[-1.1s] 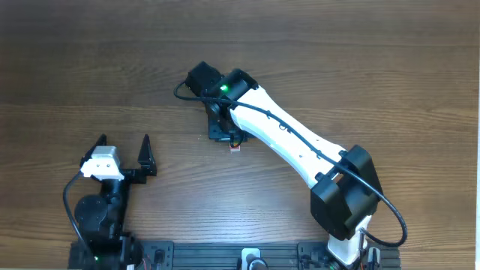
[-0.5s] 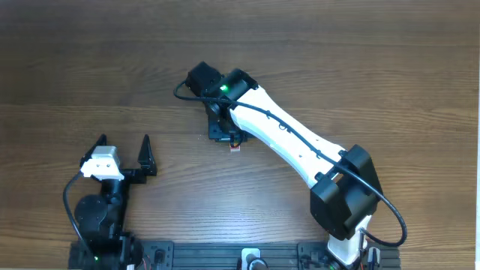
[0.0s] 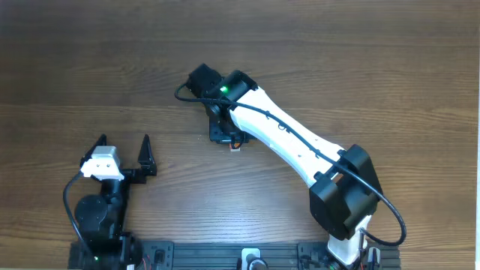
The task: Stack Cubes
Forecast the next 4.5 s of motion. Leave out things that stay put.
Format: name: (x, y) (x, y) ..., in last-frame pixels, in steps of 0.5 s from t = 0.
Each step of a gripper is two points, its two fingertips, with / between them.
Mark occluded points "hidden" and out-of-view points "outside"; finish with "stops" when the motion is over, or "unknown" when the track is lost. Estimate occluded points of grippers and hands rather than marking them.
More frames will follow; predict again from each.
robot's right gripper: (232, 138)/(237, 137) (230, 136)/(235, 136) (215, 139)/(251, 136) (215, 128)/(251, 124) (289, 80)/(329, 84) (327, 132)/(366, 137) (326, 143)/(367, 143) stops

